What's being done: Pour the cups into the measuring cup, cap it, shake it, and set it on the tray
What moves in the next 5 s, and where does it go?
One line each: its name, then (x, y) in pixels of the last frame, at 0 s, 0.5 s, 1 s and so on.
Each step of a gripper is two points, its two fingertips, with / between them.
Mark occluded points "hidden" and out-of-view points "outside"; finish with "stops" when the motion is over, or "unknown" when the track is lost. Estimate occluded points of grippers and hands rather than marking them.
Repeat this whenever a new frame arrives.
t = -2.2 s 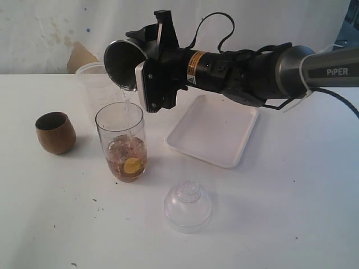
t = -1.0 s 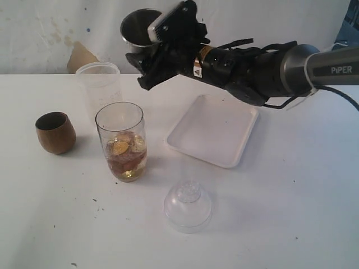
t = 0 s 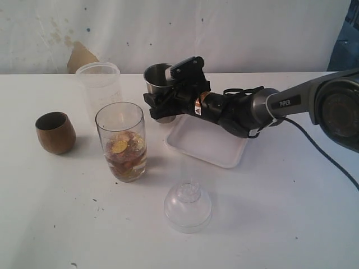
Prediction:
robot's right gripper: (145, 97)/(168, 85) (143, 96)/(166, 85) (143, 93)/(167, 82) (143, 99)/(166, 88) (142, 102)/(173, 87) (142, 89)/(174, 75) (139, 67)/(174, 52) (162, 37)/(205, 22) (173, 121)/(212, 94) (156, 164)/(195, 141) (177, 193)/(210, 169)

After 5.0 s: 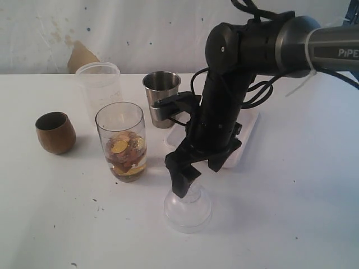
clear domed lid: (188, 207) (188, 207) (188, 207) (177, 178) (149, 105) (135, 96) (125, 106) (121, 108) stops
robot's right gripper: (177, 193)/(210, 169) (175, 197)/(199, 176) (173, 201)/(195, 176) (179, 200)/(193, 184) (143, 93)/(164, 82) (125, 82)/(146, 74) (116, 94)/(137, 86) (111, 94)/(132, 86) (110, 98)/(133, 88) (102, 86)/(132, 73) (106, 59)/(107, 59)

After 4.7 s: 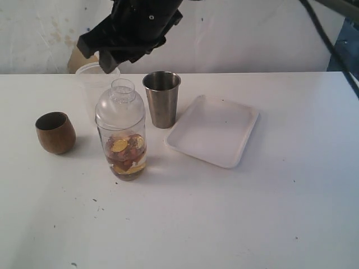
robot's right gripper: (104, 66)/(127, 56) (99, 72)/(99, 72) (109, 78)/(109, 78) (112, 91)/(112, 91) (112, 97)/(112, 97) (111, 94)/(111, 94) (106, 71)/(106, 71) (72, 58)/(120, 28) (44, 23)/outside (112, 149)/(159, 111) (114, 149)/(160, 120)

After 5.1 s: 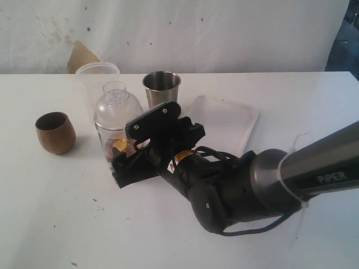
clear domed lid: (118, 108) (118, 108) (118, 108) (114, 109) (106, 109) (112, 85) (124, 46) (145, 28) (170, 28) (207, 28) (241, 27)
clear shaker measuring cup: (122, 141) (122, 141) (122, 141) (118, 143) (113, 144) (120, 128) (131, 102) (149, 86) (175, 85) (208, 85) (236, 85)
robot's right gripper: (116, 151)/(161, 123) (102, 157)/(145, 128) (89, 140)/(136, 118) (85, 145)/(132, 124) (87, 143)/(125, 123) (76, 102)/(121, 84) (99, 84)/(144, 72) (105, 78)/(150, 62) (143, 76)/(186, 61) (191, 64)/(234, 51) (206, 73)/(248, 66)

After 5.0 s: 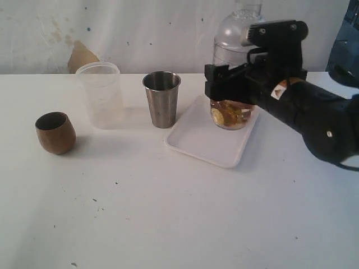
clear domed lid: (241, 28) (242, 17) (251, 4) (253, 5) (252, 7) (252, 7) (252, 7) (252, 7) (252, 8) (252, 11) (254, 8)
clear shaker measuring cup: (236, 85) (238, 76) (247, 61) (250, 63) (249, 66) (249, 66) (249, 66) (249, 66) (249, 69) (250, 72) (251, 69)
translucent plastic cup: (101, 95) (101, 95) (101, 95) (101, 95) (101, 95) (101, 95) (101, 95) (100, 96) (124, 117) (162, 167) (164, 172)
robot's left gripper: outside outside outside outside outside/(11, 13) (58, 58)/(86, 59) (87, 79)/(111, 80) (96, 81)/(100, 81) (92, 74)/(96, 74) (157, 149)/(166, 152) (146, 123)/(181, 134)
robot's right gripper: (205, 70)/(247, 63) (204, 74)/(246, 62) (216, 36)/(265, 24) (216, 46)/(264, 34) (216, 50)/(264, 38) (216, 49)/(264, 37) (216, 49)/(264, 37) (216, 49)/(264, 37) (216, 50)/(264, 38) (216, 57)/(264, 44) (216, 57)/(264, 44)

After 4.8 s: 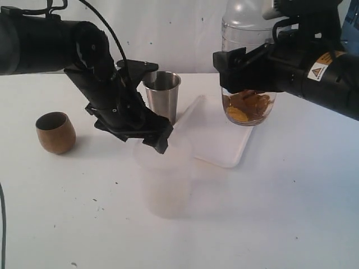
clear domed lid: (252, 11) (257, 3) hidden hidden hidden hidden hidden hidden hidden hidden hidden
clear shaker measuring cup: (250, 72) (255, 62) (261, 52) (262, 50) (262, 50) (262, 50) (262, 50) (262, 50) (262, 50) (262, 50) (260, 35)
robot's left gripper: (142, 139)/(176, 150) (149, 92)/(158, 95) (83, 36)/(83, 36) (22, 72)/(22, 72) (21, 75)/(21, 75) outside outside outside stops
robot's right gripper: (216, 57)/(264, 44) (220, 45)/(269, 33) (227, 29)/(279, 16) (227, 29)/(279, 16) (227, 29)/(279, 16) (227, 29)/(279, 16) (227, 29)/(279, 16) (227, 29)/(279, 16) (227, 29)/(279, 16) (227, 28)/(279, 17) (228, 7)/(281, 2)

